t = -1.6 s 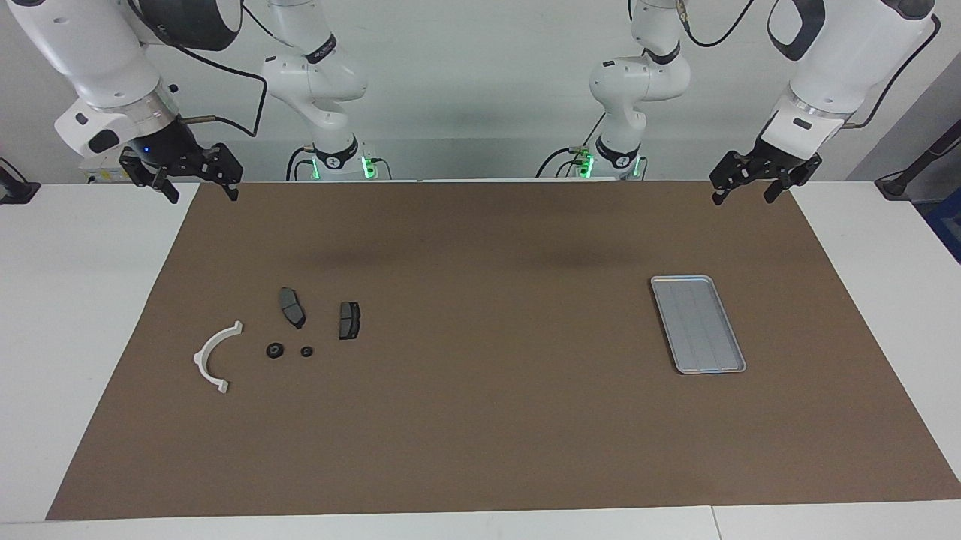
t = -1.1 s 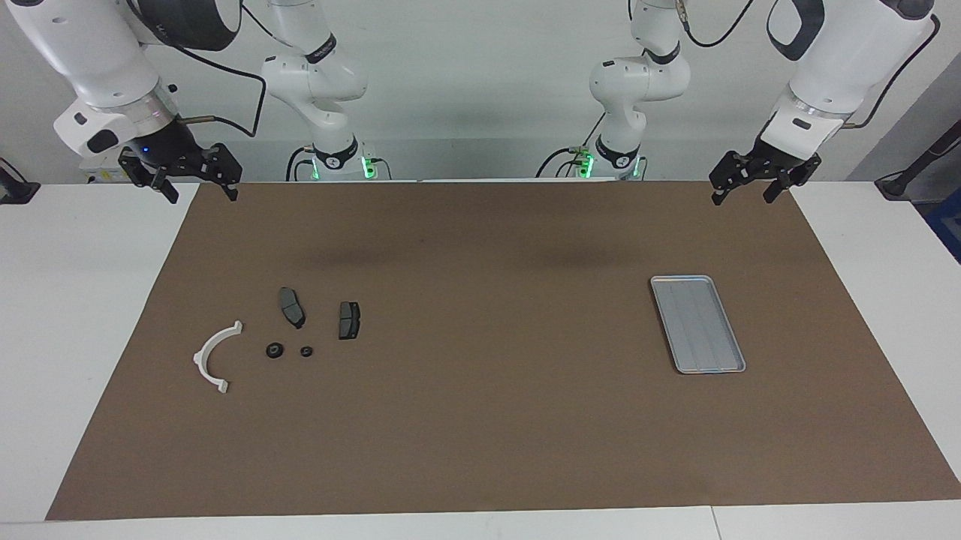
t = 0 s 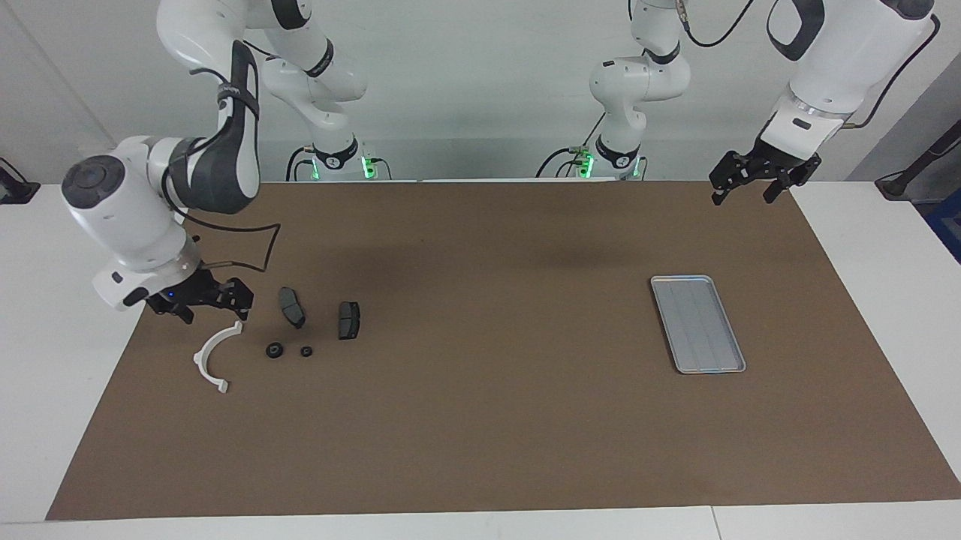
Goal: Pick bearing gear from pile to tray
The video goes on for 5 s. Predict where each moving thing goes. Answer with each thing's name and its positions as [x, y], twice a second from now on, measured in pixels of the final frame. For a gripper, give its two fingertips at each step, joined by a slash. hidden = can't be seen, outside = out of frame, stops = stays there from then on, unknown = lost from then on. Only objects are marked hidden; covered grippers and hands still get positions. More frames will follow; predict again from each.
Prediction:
larger black bearing gear: [275, 349] [275, 349] [275, 349] [275, 349] [275, 349] [275, 349] [275, 349] [275, 349] [275, 349] [281, 346] [357, 318]
robot's right gripper: [185, 312]/[236, 310] [242, 351]/[289, 345] [232, 348]/[278, 343] [237, 347]/[282, 341] [243, 349]/[287, 343] [249, 349]/[289, 344] [253, 350]/[289, 345] [255, 352]/[291, 348] [265, 353]/[285, 350] [265, 351]/[282, 349] [304, 326]/[322, 323]

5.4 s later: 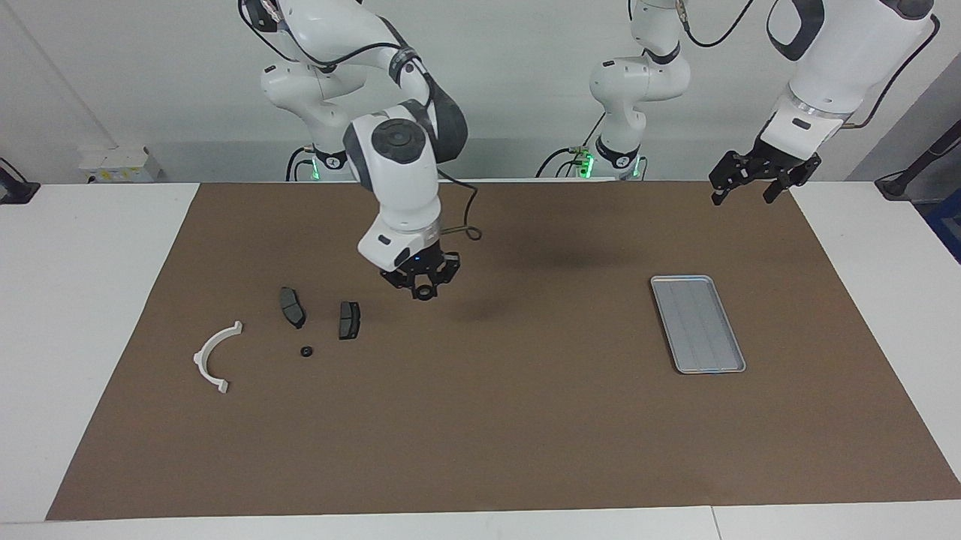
larger black bearing gear: [425, 293] [474, 280] [492, 282] [500, 285] [497, 291] stops
robot's left gripper: [720, 201]/[767, 198] [716, 201]/[764, 199] [715, 207]/[761, 203] [715, 214]/[760, 208] [714, 216]/[758, 209] [709, 215]/[753, 208] [698, 218]/[741, 209] [602, 245]/[643, 233] [505, 283]/[542, 269] [483, 303]/[516, 287] [482, 304]/[514, 287]
robot's right gripper: [413, 297]/[430, 295] [474, 282]/[490, 282] [485, 288]/[500, 287] [492, 289]/[507, 288] [490, 294]/[504, 293] [488, 296]/[504, 295] [471, 295]/[501, 295] [375, 329]/[410, 326] [304, 343]/[338, 338] [294, 343]/[327, 338] [294, 345]/[326, 340]

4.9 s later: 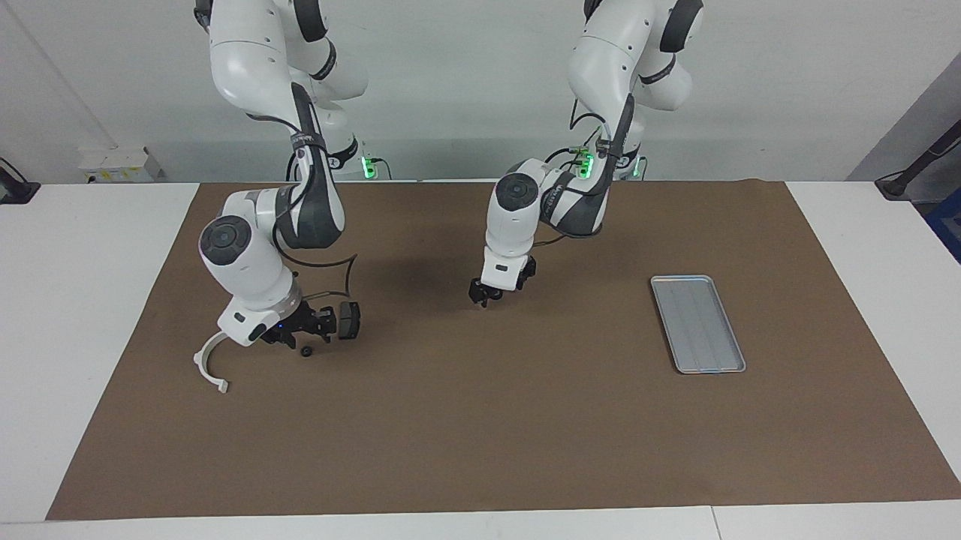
larger black bearing gear: [495, 293] [495, 293] [495, 293] [495, 293] [495, 293] [515, 294] [580, 297] [677, 299] stops
smaller black bearing gear: [306, 351] [306, 351] [306, 351] [306, 351] [306, 351] [306, 351] [307, 351] [322, 345] [388, 312] [468, 286] [496, 288]
robot's left gripper: [483, 304]/[515, 288] [477, 299]/[509, 283] [479, 300]/[509, 285] [482, 300]/[506, 289] [489, 296]/[501, 291] [515, 301]/[527, 295] [624, 300]/[637, 294] [680, 301]/[693, 297] [681, 304]/[693, 300] [677, 305]/[689, 301] [671, 306]/[695, 298]
robot's right gripper: [294, 345]/[326, 340] [288, 345]/[320, 340] [285, 350]/[313, 346] [291, 354]/[319, 351] [291, 355]/[319, 351] [293, 356]/[320, 352] [302, 355]/[313, 354] [312, 349]/[324, 347] [394, 315]/[406, 313] [476, 278]/[487, 278] [493, 289]/[504, 290]

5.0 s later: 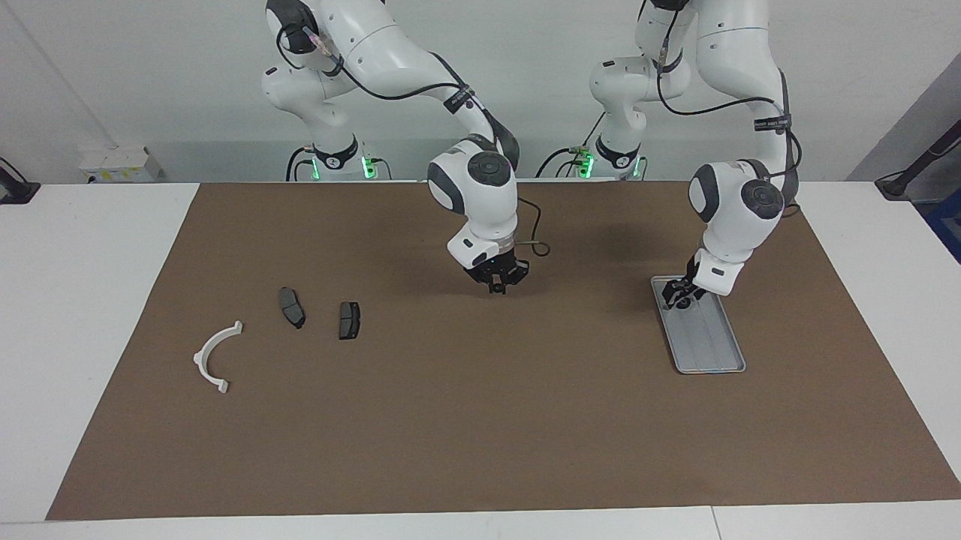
robot's left gripper: [671, 306]/[695, 298] [680, 311]/[713, 300] [643, 314]/[675, 301] [604, 312]/[636, 297] [568, 305]/[599, 289] [505, 298]/[536, 281] [462, 293]/[496, 278] [470, 296]/[500, 282] [478, 300]/[503, 287] [484, 298]/[495, 292] [486, 297]/[494, 293]
robot's right gripper: [493, 290]/[503, 290] [491, 295]/[501, 296] [491, 295]/[500, 295] [486, 295]/[501, 296] [465, 299]/[498, 302] [362, 307]/[402, 307] [238, 264]/[294, 258] [221, 236]/[275, 232] [208, 233]/[262, 231] stops

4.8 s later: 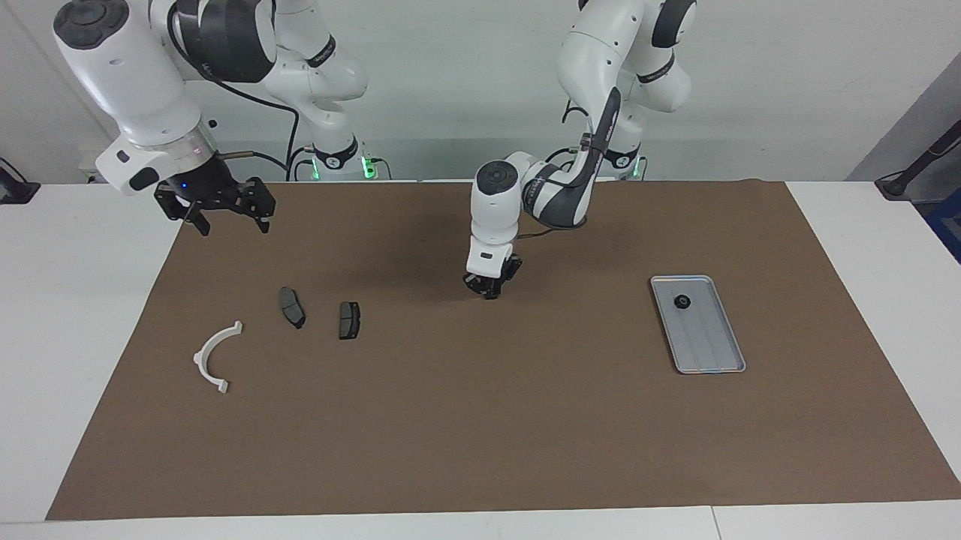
smaller black bearing gear: [493, 294] [503, 302] [574, 315] [661, 326] [694, 333] [707, 337] stops
robot's left gripper: [486, 297]/[494, 293] [496, 302]/[504, 297] [561, 314]/[569, 309] [659, 328]/[668, 324] [709, 335]/[718, 331] [704, 340]/[712, 336] [700, 342]/[717, 335] [720, 334]/[753, 318] [747, 265]/[784, 248] [755, 224]/[793, 208] [742, 227]/[781, 212]

